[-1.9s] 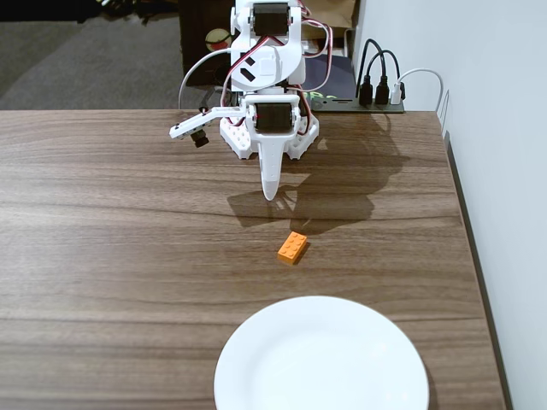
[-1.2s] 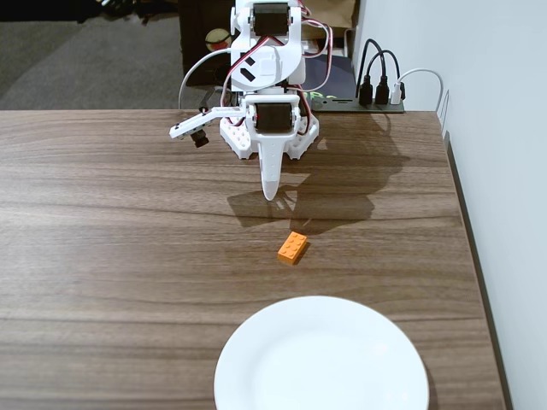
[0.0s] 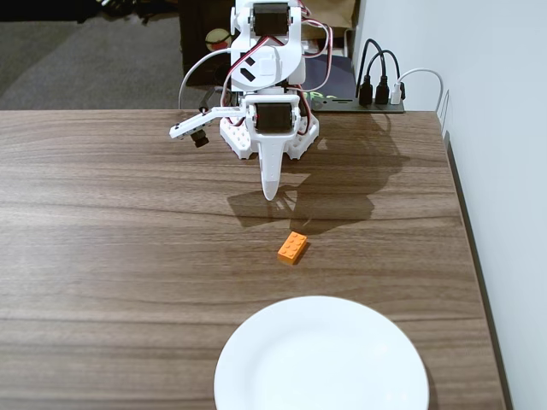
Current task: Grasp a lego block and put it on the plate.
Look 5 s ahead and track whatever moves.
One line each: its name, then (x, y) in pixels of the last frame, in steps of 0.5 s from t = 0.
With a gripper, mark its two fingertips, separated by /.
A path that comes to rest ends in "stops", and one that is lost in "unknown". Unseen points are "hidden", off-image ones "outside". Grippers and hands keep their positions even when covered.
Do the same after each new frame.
gripper: (270, 199)/(270, 199) (270, 199)/(270, 199) (270, 199)/(270, 199) (275, 199)/(275, 199) (276, 203)/(276, 204) (265, 207)/(265, 207) (253, 218)/(253, 218) (263, 226)/(279, 232) (284, 237)/(303, 243) (287, 238)/(313, 248) (282, 242)/(309, 252)

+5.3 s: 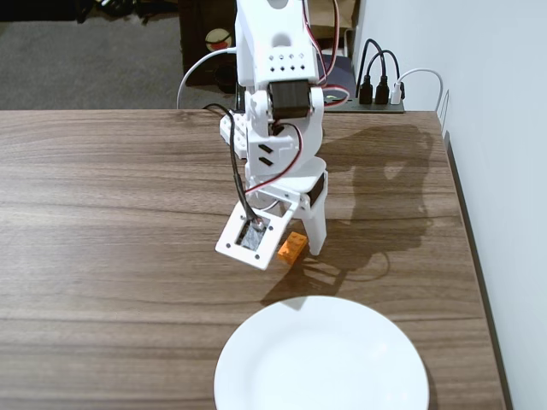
orange lego block: (292, 248) (285, 246) (284, 261) (284, 275) (284, 290) (294, 318) (304, 343) (308, 352) stops
gripper: (280, 244)/(306, 253) (280, 244)/(291, 248) (281, 244)/(290, 248) (277, 248)/(288, 251) (283, 295)/(295, 297) (302, 333)/(313, 337) (304, 344)/(315, 348) (304, 344)/(336, 356) (289, 265)/(293, 267) (266, 200)/(266, 200) (268, 195)/(268, 195)

